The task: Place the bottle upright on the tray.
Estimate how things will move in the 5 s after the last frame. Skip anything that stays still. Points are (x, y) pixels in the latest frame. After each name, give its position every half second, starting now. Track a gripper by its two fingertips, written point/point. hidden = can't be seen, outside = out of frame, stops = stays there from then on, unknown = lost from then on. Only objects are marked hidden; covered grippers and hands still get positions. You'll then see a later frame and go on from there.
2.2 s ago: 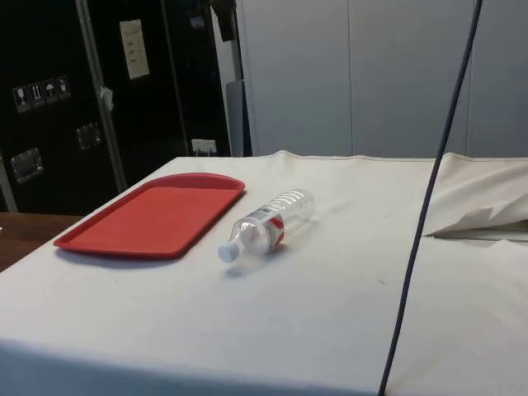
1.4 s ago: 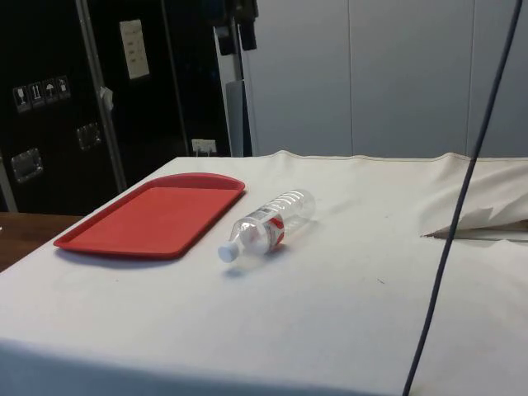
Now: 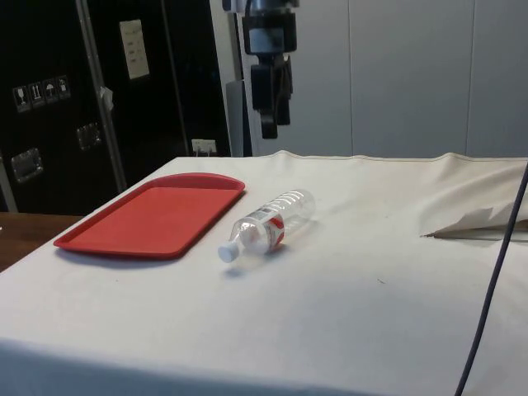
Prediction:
black two-finger gripper: (270, 137)/(283, 124) (272, 155)/(285, 139) (269, 157)/(280, 141) (264, 162)/(271, 145) (266, 168)/(267, 153) (269, 173)/(264, 157) (269, 180)/(260, 163) (263, 190)/(251, 173) (261, 198)/(246, 179) (260, 205)/(242, 184) (259, 212)/(238, 189)

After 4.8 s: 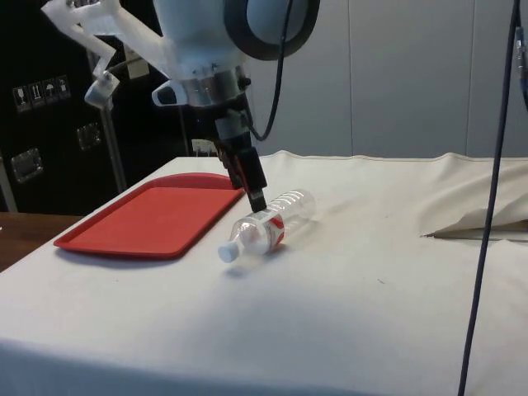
black two-finger gripper: (259, 210)/(239, 187) (258, 215)/(235, 191) (255, 222)/(230, 199) (261, 224)/(233, 202) (263, 226)/(233, 205) (264, 228)/(232, 207) (265, 230)/(232, 209) (265, 233)/(233, 213) (269, 233)/(237, 214) (274, 232)/(243, 214) (280, 232)/(249, 215)

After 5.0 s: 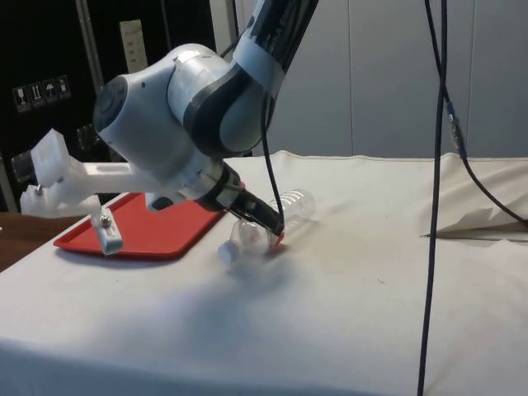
clear plastic bottle with red label: (271, 224) (271, 224) (271, 224) (271, 221) (269, 207) (264, 187) (259, 172) (255, 162) (252, 154) (249, 153) (231, 150)
black two-finger gripper: (280, 232)/(249, 215) (279, 238)/(249, 220) (278, 241)/(249, 222) (276, 238)/(253, 224) (271, 224)/(255, 213) (264, 202)/(249, 191) (257, 186)/(243, 175) (253, 174)/(239, 164) (250, 164)/(235, 155) (246, 163)/(231, 153) (227, 159)/(213, 150)

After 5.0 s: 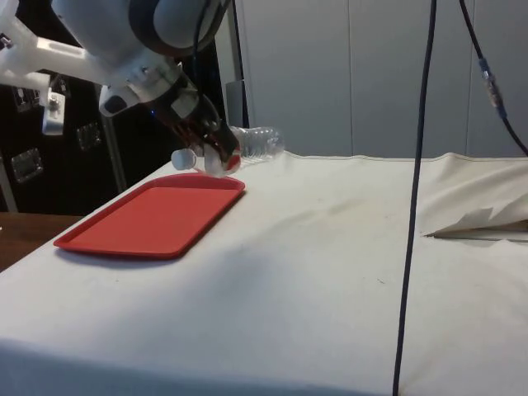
clear plastic bottle with red label: (231, 150) (209, 147) (192, 148) (180, 149) (167, 150) (157, 151) (148, 152) (143, 152) (141, 153) (138, 152) (132, 150)
black two-finger gripper: (227, 159)/(213, 150) (205, 155)/(191, 146) (189, 154)/(176, 145) (176, 154)/(164, 144) (163, 154)/(152, 144) (152, 153)/(143, 143) (143, 152)/(135, 142) (137, 152)/(131, 141) (134, 151)/(128, 141) (131, 149)/(125, 139) (126, 146)/(121, 136)

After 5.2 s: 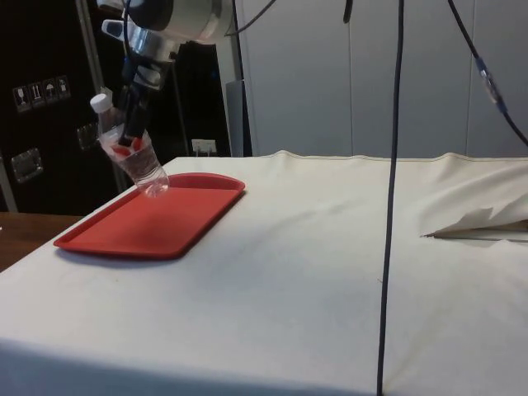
clear plastic bottle with red label: (130, 149) (128, 151) (126, 153) (124, 157) (125, 163) (125, 164) (126, 164) (129, 163) (130, 167) stops
black two-finger gripper: (124, 144)/(119, 134) (122, 146)/(117, 136) (120, 148)/(115, 138) (119, 150)/(115, 140) (120, 156)/(116, 146) (120, 157)/(116, 147) (121, 156)/(117, 147) (124, 156)/(120, 146) (125, 159)/(121, 149) stops

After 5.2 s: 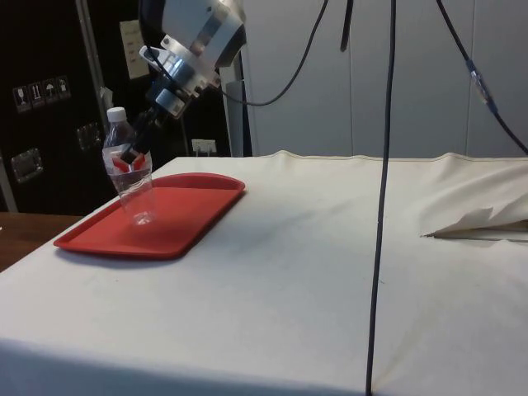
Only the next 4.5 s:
black two-finger gripper: (126, 160)/(122, 150) (128, 164)/(120, 147) (131, 163)/(120, 142) (132, 157)/(121, 137) (133, 147)/(123, 127) (135, 135)/(124, 116) (134, 119)/(123, 101) (132, 103)/(122, 86) (129, 85)/(119, 70) (125, 69)/(116, 55)

